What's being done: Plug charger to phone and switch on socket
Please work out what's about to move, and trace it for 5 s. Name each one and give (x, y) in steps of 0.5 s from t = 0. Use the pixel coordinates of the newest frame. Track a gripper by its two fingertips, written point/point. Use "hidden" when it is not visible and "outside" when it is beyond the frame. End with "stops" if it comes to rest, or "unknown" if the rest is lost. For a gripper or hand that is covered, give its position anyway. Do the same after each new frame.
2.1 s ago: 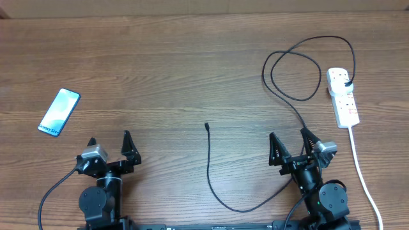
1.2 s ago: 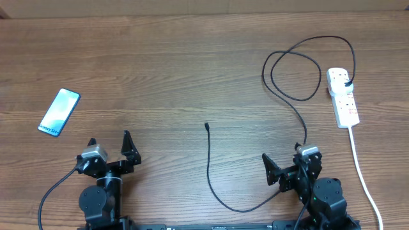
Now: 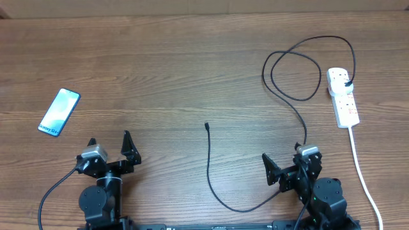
robot's left gripper: (95, 139)/(126, 132) (95, 139)/(126, 132) (102, 140)/(135, 136) (45, 117)/(90, 107) (29, 114)/(73, 103) (27, 116)/(70, 106) (27, 111)/(70, 100) (29, 97)/(72, 92) (28, 112)/(65, 107) (41, 115)/(73, 115) (41, 108)/(72, 111)

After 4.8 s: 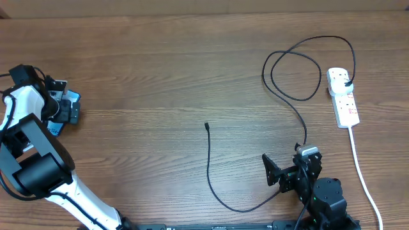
blue-screen smartphone: (59, 112) (59, 112) (59, 112) (59, 112) (63, 110) (65, 110) (65, 110) (65, 111) (83, 104) (105, 96) (127, 87)
robot's left gripper: (48, 117)/(78, 118) (45, 109)/(74, 114) (47, 116)/(75, 118) (54, 115)/(79, 116) (64, 109)/(93, 111) (47, 113)/(76, 115) (51, 112)/(78, 115) (54, 112)/(76, 114) (54, 112)/(75, 113) (68, 104)/(89, 104) (113, 88)/(133, 87)

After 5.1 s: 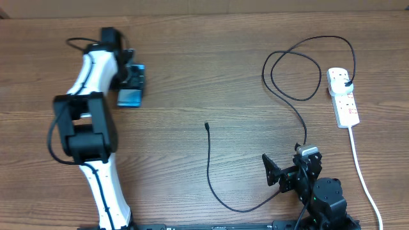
blue-screen smartphone: (131, 86) (175, 93) (203, 98) (204, 99) (204, 101) (203, 103) (203, 105) (203, 106) (202, 104) (197, 93) (200, 84)
robot's left gripper: (125, 86)/(145, 86) (180, 92)/(200, 94) (195, 100)/(215, 98) (195, 101)/(215, 98) (194, 98)/(215, 96) (194, 99)/(216, 95) (191, 108)/(212, 101) (196, 112)/(217, 102) (196, 111)/(217, 101) (188, 92)/(209, 89) (190, 83)/(211, 81)

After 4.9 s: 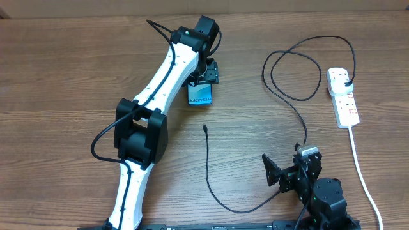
blue-screen smartphone: (199, 84) (200, 84) (201, 85) (202, 86) (203, 88) (204, 91) (205, 92) (205, 94) (204, 95) (208, 94) (222, 92)
robot's left gripper: (190, 83)/(211, 81) (190, 83)/(211, 81) (192, 84)/(213, 81) (192, 85)/(213, 83) (193, 88)/(214, 85) (197, 91)/(217, 85) (197, 93)/(217, 85) (197, 93)/(217, 84) (194, 94)/(221, 82) (194, 92)/(221, 81) (176, 79)/(209, 73)
robot's right gripper: (265, 156)/(295, 146) (264, 156)/(293, 146) (255, 154)/(268, 150) (242, 134)/(253, 137) (206, 113)/(219, 119) (203, 96)/(215, 103) (212, 95)/(218, 100) (212, 96)/(214, 98) (211, 99)/(211, 99) (214, 98)/(214, 98) (236, 97)/(236, 97)

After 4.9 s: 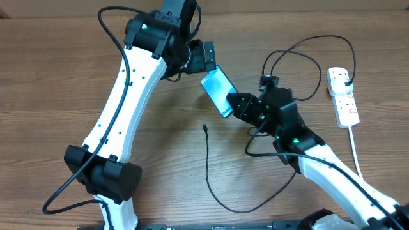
blue-screen smartphone: (221, 91) (224, 96) (226, 97) (219, 91) (213, 90) (211, 89) (210, 89) (208, 91) (207, 91) (206, 93) (202, 96)
robot's left gripper: (178, 71)/(212, 64) (168, 108)/(200, 103) (188, 123)/(208, 119) (189, 111)/(201, 105) (199, 100)/(203, 91) (202, 88)/(205, 79) (203, 86)/(203, 78) (201, 85)/(200, 76) (199, 82)/(199, 79) (199, 81)/(199, 80) (201, 94)/(201, 94)
robot's right gripper: (230, 97)/(230, 97) (242, 101)/(242, 101) (239, 103)/(239, 103) (232, 96)/(232, 96) (225, 96)/(225, 96) (224, 94)/(224, 94) (224, 93)/(224, 93) (220, 97)/(220, 97) (219, 96)/(219, 96) (218, 98)/(221, 101) (231, 98)/(243, 108)

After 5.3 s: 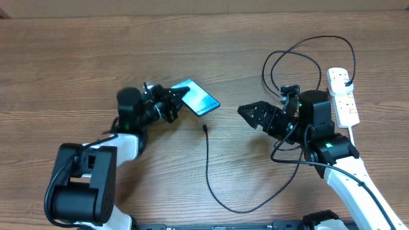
blue-screen smartphone: (195, 97) (197, 91) (197, 100) (197, 101) (197, 102) (183, 98) (169, 93) (166, 94) (166, 95) (170, 95) (187, 95)
black charger cable plug: (205, 128) (205, 128) (205, 128) (205, 128) (205, 128) (205, 128) (205, 128) hidden hidden (210, 121) (210, 124)
robot's left gripper: (189, 90)/(189, 90) (191, 85)/(191, 84) (195, 95)/(194, 95) (195, 96)/(195, 95) (196, 94)/(195, 94) (191, 92)/(191, 92) (164, 85)/(164, 85) (163, 86)/(163, 85) (163, 86)/(163, 85) (165, 86)/(165, 86) (183, 82)/(183, 82)
robot's right gripper: (240, 111)/(259, 120) (249, 118)/(272, 129) (250, 118)/(272, 129) (250, 118)/(272, 129) (249, 119)/(272, 130) (212, 139)/(234, 135) (199, 142)/(218, 137) (206, 138)/(211, 136) (209, 144)/(209, 144) (215, 133)/(215, 133) (220, 133)/(220, 133)

